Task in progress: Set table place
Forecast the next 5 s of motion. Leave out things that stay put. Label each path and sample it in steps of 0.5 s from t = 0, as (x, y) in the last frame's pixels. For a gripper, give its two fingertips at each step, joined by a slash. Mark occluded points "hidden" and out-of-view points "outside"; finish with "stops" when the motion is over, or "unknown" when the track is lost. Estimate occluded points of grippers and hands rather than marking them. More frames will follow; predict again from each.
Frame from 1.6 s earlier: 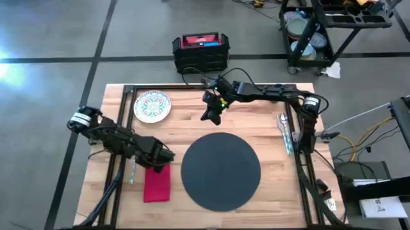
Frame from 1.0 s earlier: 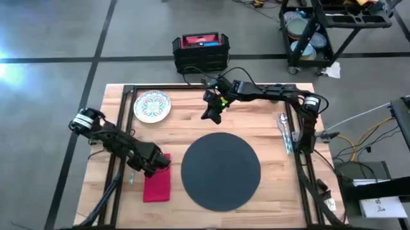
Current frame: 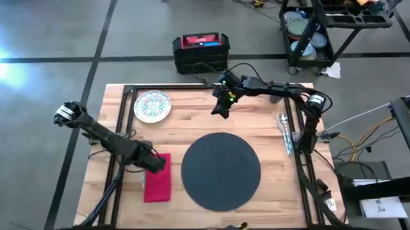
red cloth napkin: (158, 178) (163, 176) (168, 174) stops
metal fork: (143, 167) (143, 167) (143, 167) (143, 167) (143, 167) (143, 167) (143, 167) (145, 168) (147, 167) (147, 167) (162, 162)
left gripper: (156, 170)/(160, 167) (164, 171)/(168, 167) (173, 171)/(176, 168) (166, 170)/(171, 168) (155, 169)/(162, 167) (144, 168)/(154, 167) (143, 168)/(152, 167) (144, 169)/(151, 168) (145, 170)/(149, 169) (146, 171)/(150, 169) (160, 169)/(164, 167)
right gripper: (211, 114)/(226, 118) (218, 113)/(234, 119) (224, 111)/(241, 119) (228, 113)/(246, 121) (231, 116)/(249, 122) (234, 118)/(252, 124) stops

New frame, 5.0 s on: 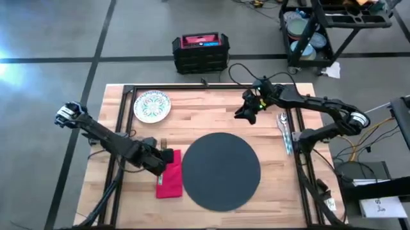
red cloth napkin: (169, 174) (169, 174) (169, 174) (169, 174) (168, 174) (157, 177) (152, 178) stops
metal fork: (162, 162) (166, 165) (169, 168) (170, 169) (169, 169) (157, 172) (152, 173) stops
white patterned plate: (152, 106) (152, 106) (152, 106) (152, 106) (152, 106) (152, 106) (152, 106) (152, 106) (152, 106) (154, 107) (160, 108)
left gripper: (160, 169)/(164, 167) (163, 172)/(168, 171) (167, 175)/(171, 174) (167, 176)/(173, 175) (165, 177)/(172, 175) (155, 181)/(162, 179) (158, 168)/(165, 165) (172, 142)/(179, 139) (179, 112)/(184, 110) (165, 111)/(170, 107) (171, 114)/(175, 111)
right gripper: (234, 118)/(252, 124) (234, 117)/(252, 124) (233, 116)/(252, 123) (233, 116)/(252, 123) (233, 116)/(252, 123) (234, 116)/(252, 123) (233, 119)/(249, 127) (231, 124)/(244, 134) (230, 128)/(238, 142) (229, 120)/(234, 136) (231, 121)/(236, 137)

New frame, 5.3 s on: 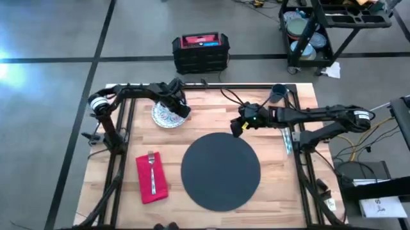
white patterned plate: (170, 112) (191, 117) (199, 119) (199, 119) (200, 119) (200, 119) (201, 119) (203, 119) stops
left gripper: (182, 117)/(186, 114) (202, 121)/(206, 118) (203, 115)/(207, 112) (189, 113)/(192, 110) (183, 116)/(185, 113) (183, 118)/(185, 114) (184, 119)/(186, 114) (184, 120)/(186, 115) stops
right gripper: (231, 121)/(236, 137) (232, 120)/(238, 135) (247, 109)/(254, 128) (262, 104)/(267, 123) (263, 106)/(268, 124) stops

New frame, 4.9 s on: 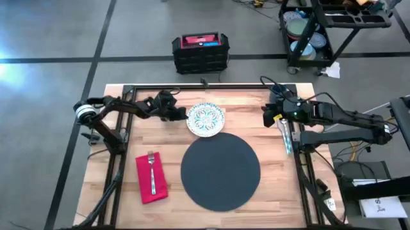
white patterned plate: (206, 119) (206, 119) (206, 119) (207, 121) (211, 125) (215, 128) (205, 165) (207, 179) (209, 180) (209, 180) (202, 179)
round dark placemat: (221, 172) (221, 172) (221, 172) (221, 174) (221, 178) (221, 182) (221, 182) (225, 184) (225, 185) (225, 185) (218, 181)
left gripper: (186, 119)/(188, 116) (188, 119)/(190, 116) (190, 120)/(192, 117) (192, 120)/(194, 117) (195, 120)/(198, 116) (199, 119)/(201, 116) (193, 150)/(197, 148) (195, 164)/(200, 162) (195, 164)/(201, 162) (198, 157)/(212, 148) (200, 156)/(217, 143)
right gripper: (261, 107)/(266, 127) (261, 107)/(266, 127) (261, 107)/(266, 127) (261, 108)/(266, 127) (261, 110)/(266, 128) (261, 111)/(266, 128) (262, 121)/(268, 135) (259, 135)/(267, 147) (258, 149)/(266, 158) (256, 172)/(263, 180) (244, 171)/(250, 177)

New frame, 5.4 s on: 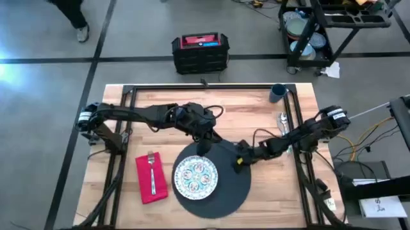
white patterned plate: (196, 178) (200, 168) (202, 166) (208, 161) (203, 164) (199, 166) stops
round dark placemat: (211, 178) (214, 165) (216, 163) (222, 159) (217, 164) (214, 165) stops
left gripper: (201, 155)/(220, 140) (196, 157)/(214, 143) (195, 155)/(213, 141) (198, 153)/(212, 139) (201, 150)/(213, 134) (202, 149)/(215, 133) (202, 150)/(216, 133) (200, 146)/(212, 133) (197, 140)/(207, 133) (196, 137)/(204, 134) (196, 139)/(204, 135)
right gripper: (233, 167)/(238, 172) (231, 151)/(234, 156) (231, 149)/(234, 155) (239, 148)/(243, 153) (240, 156)/(245, 162) (239, 158)/(244, 164) (240, 151)/(246, 159) (246, 143)/(252, 151) (256, 133)/(260, 140) (266, 130)/(270, 137) (268, 127)/(271, 132)

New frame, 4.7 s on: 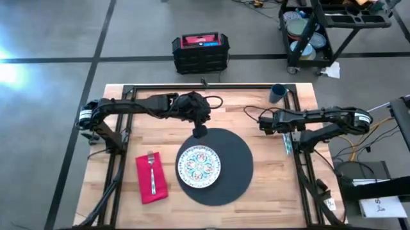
metal knife: (283, 134) (283, 134) (283, 134) (280, 133) (264, 128) (256, 121) (248, 113) (248, 114) (252, 120) (255, 127) (256, 135)
metal spoon: (287, 132) (287, 132) (287, 132) (287, 132) hidden hidden (268, 121) (268, 123) (269, 125) (269, 128) (271, 134)
left gripper: (196, 137)/(204, 134) (195, 140)/(203, 136) (195, 141)/(203, 138) (194, 142)/(202, 139) (194, 142)/(202, 139) (193, 145)/(201, 142) (191, 147)/(200, 144) (190, 148)/(199, 145) (189, 149)/(198, 146) stops
right gripper: (268, 129)/(270, 135) (268, 126)/(271, 131) (268, 129)/(271, 135) (267, 132)/(271, 137) (263, 130)/(267, 136) (250, 119)/(254, 124) (237, 108)/(240, 113) (233, 110)/(236, 115) (235, 119)/(239, 124) (238, 128)/(241, 133) (242, 132)/(245, 137)

